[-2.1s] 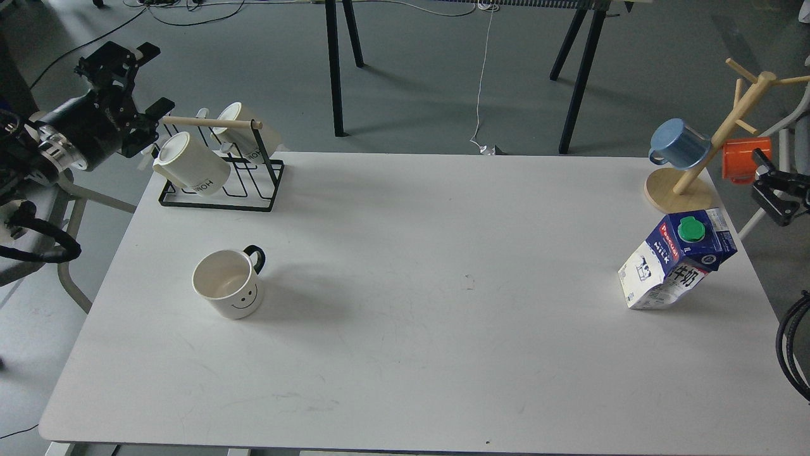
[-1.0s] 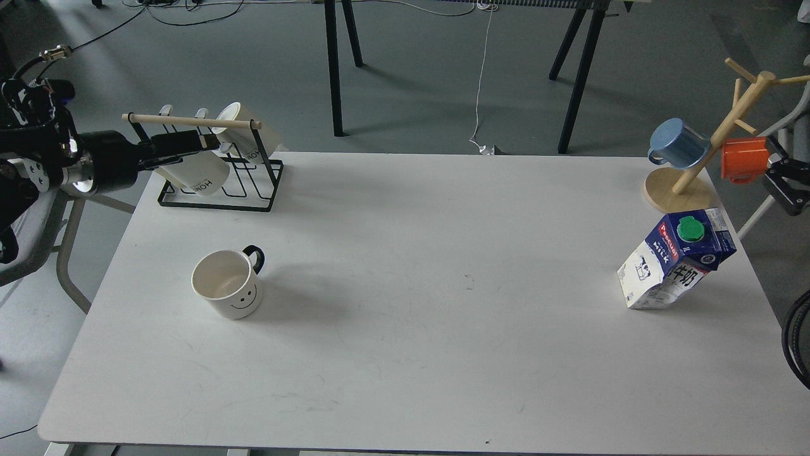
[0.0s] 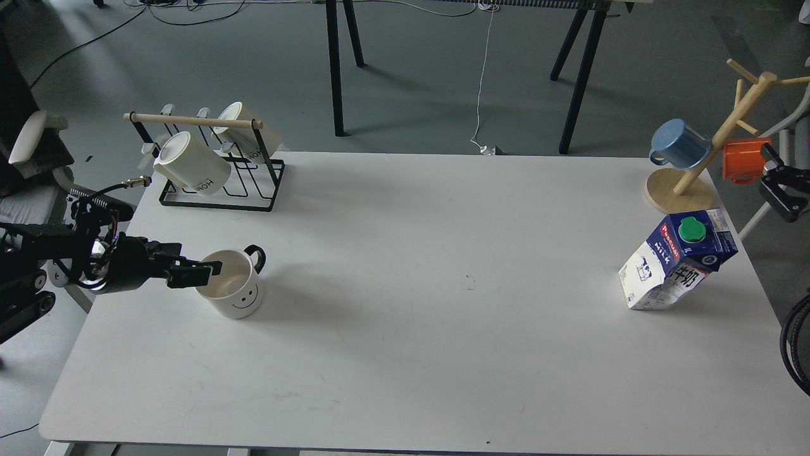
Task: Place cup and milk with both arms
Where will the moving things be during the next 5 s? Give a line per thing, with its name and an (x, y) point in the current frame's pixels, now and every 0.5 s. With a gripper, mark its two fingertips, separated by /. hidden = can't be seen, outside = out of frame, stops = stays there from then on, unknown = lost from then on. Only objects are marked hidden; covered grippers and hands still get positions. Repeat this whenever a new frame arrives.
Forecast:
white smiley mug with black handle: (229, 282) (231, 281) (233, 280) (239, 267) (281, 222) (395, 243) (420, 275) stops
left gripper: (221, 266)/(208, 276) (230, 269)/(217, 277) (225, 264)/(216, 270) (225, 248)/(218, 253) (268, 201)/(259, 206) (387, 217)/(379, 223) (411, 250)/(404, 257) (410, 252)/(401, 258) (378, 215)/(368, 220) (280, 145)/(284, 169) (183, 74)/(200, 118)
right gripper: (766, 148)/(809, 139) (767, 148)/(809, 139) (769, 148)/(809, 139) (772, 148)/(809, 140) (778, 151)/(809, 142) (793, 159)/(809, 148) (792, 160)/(809, 150) (790, 162)/(809, 152) outside outside (761, 314)/(809, 303)

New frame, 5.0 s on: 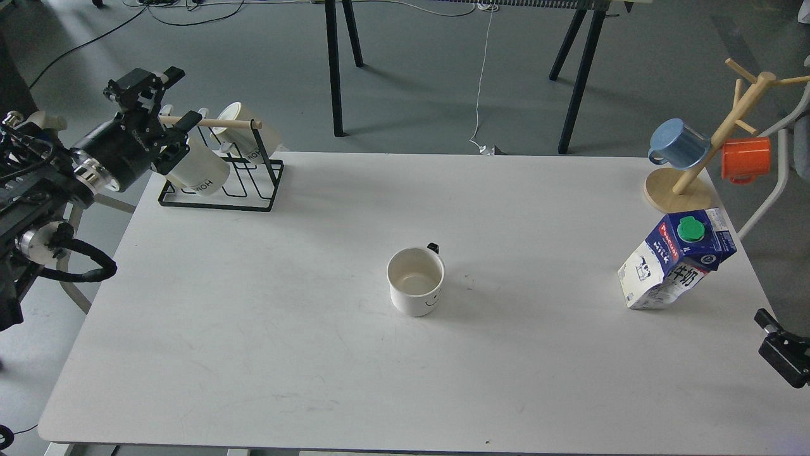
blue and white milk carton: (675, 260) (675, 260) (675, 260) (675, 260) (669, 257) (638, 240) (561, 249) (495, 260) stops
left gripper: (180, 72)/(197, 117) (182, 82)/(199, 125) (179, 92)/(196, 136) (180, 101)/(196, 145) (180, 111)/(197, 155) (183, 115)/(199, 159) (184, 121)/(199, 164) (185, 125)/(199, 168) stops
right gripper: (761, 314)/(809, 303) (690, 309)/(749, 297) (662, 290)/(720, 280) (643, 278)/(704, 272) (640, 264)/(695, 261) (628, 248)/(664, 244) (554, 261)/(587, 251) (490, 277)/(522, 259) (488, 292)/(526, 260) (534, 309)/(581, 273) (670, 240)/(732, 208)

